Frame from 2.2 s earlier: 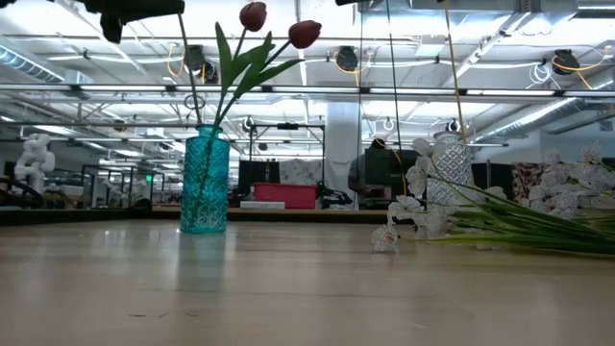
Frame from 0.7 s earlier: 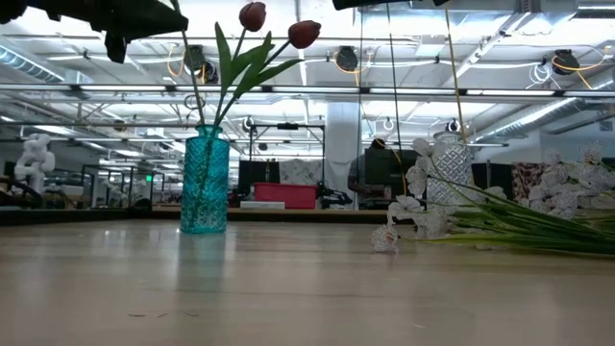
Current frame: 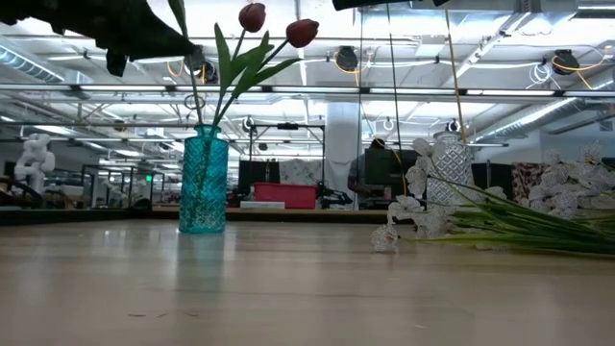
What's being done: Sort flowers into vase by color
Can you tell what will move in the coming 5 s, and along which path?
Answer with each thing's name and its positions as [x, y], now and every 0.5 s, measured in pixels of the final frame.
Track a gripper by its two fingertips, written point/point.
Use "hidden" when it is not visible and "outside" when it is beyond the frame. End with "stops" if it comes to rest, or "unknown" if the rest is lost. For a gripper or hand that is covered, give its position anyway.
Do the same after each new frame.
robot's left gripper: [193, 48]/[194, 47] [200, 64]/[201, 63] [202, 75]/[203, 74] [199, 83]/[201, 80] [196, 92]/[203, 80] [186, 95]/[189, 80] [166, 85]/[152, 58] [127, 55]/[108, 33] [105, 35]/[100, 30] [108, 55]/[105, 53] [109, 76]/[105, 73]
robot's right gripper: outside/[334, 5] outside/[332, 9] outside/[333, 9] outside/[332, 9] outside/[332, 9] outside/[333, 9] outside/[335, 9] outside/[376, 14] [542, 4]/[524, 36] outside outside

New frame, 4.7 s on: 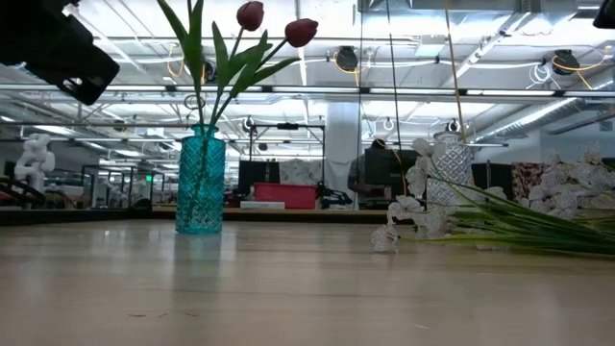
white flower bunch: [495, 215] [495, 215] [495, 215] [495, 215] [494, 217] [485, 184] [473, 142] [461, 101] hidden hidden hidden
robot's left gripper: [110, 67]/[106, 64] [116, 63]/[112, 60] [124, 73]/[121, 69] [131, 55]/[127, 51] [130, 55]/[126, 51] [126, 54]/[121, 51] [129, 41]/[124, 36] [131, 28]/[127, 23] outside outside outside
robot's right gripper: outside outside outside outside/[611, 222] outside/[613, 254] outside [566, 223]/[566, 223] [530, 112]/[530, 112] outside outside outside

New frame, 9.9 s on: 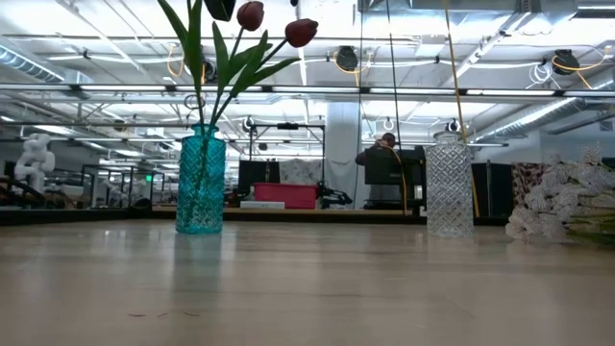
white flower bunch: [294, 2] [294, 5] [293, 5] [298, 6] hidden [434, 27] [437, 45] [428, 48] [427, 48] [427, 50] [424, 53]
robot's right gripper: outside outside outside outside outside outside outside outside outside outside [402, 22]/[403, 22]

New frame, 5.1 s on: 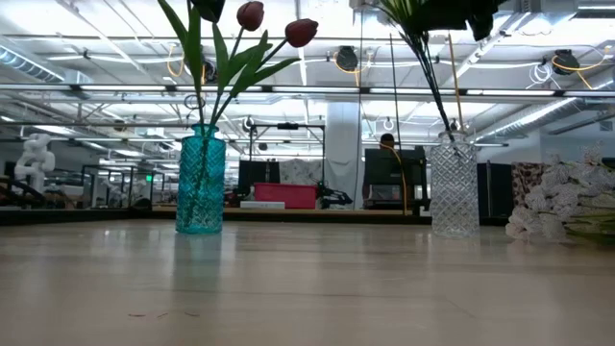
white flower bunch: [423, 54] [421, 61] [420, 65] [418, 69] [419, 71] [423, 78] [425, 82] stops
robot's right gripper: [403, 26]/[403, 27] [403, 43]/[403, 43] [405, 54]/[405, 54] [402, 61]/[403, 62] [401, 61]/[404, 64] [408, 79]/[414, 84] [408, 82]/[419, 94] [425, 80]/[437, 97] [453, 68]/[460, 91] [534, 117]/[538, 143] outside

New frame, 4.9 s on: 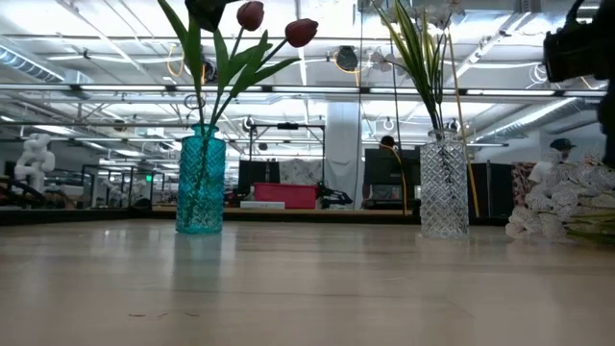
white flower bunch: [571, 202] [571, 202] [571, 202] [571, 202] [565, 196] hidden hidden hidden [536, 24] hidden [336, 14]
robot's right gripper: [612, 135]/[613, 165] outside outside outside outside outside outside outside outside outside outside

